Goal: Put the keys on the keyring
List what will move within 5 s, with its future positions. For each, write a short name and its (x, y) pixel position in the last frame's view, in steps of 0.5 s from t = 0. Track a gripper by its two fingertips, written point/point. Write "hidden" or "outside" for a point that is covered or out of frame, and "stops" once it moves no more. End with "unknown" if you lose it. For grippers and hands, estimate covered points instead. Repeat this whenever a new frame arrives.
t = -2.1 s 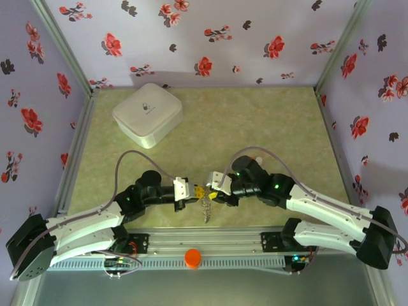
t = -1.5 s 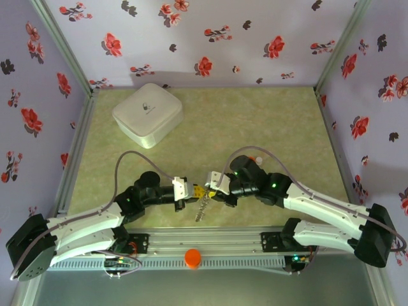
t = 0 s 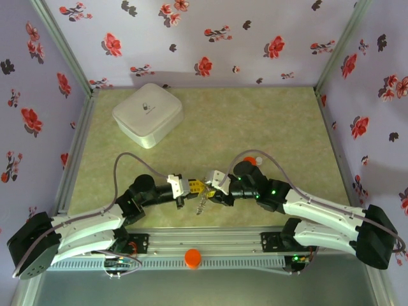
grey metal ring disc with keyrings: (204, 196) (207, 195) (210, 195) (199, 191) (188, 188) (181, 185) (184, 184) stops
robot's left gripper: (205, 187)/(205, 187) (204, 188)/(204, 188) (199, 173)/(205, 189) (146, 146)/(166, 155) (116, 149)/(139, 150) (123, 151)/(146, 154) (118, 151)/(140, 152) (104, 154)/(126, 151) (104, 155)/(125, 152) (110, 150)/(132, 148) (107, 142)/(130, 139)
robot's right gripper: (207, 194)/(208, 187) (211, 186)/(211, 186) (211, 184)/(211, 184) (191, 175)/(191, 175) (174, 168)/(174, 168) (205, 180)/(205, 178) (210, 169)/(212, 159) (281, 138)/(299, 139) (278, 144)/(294, 147) (278, 140)/(294, 143) (277, 140)/(294, 143)

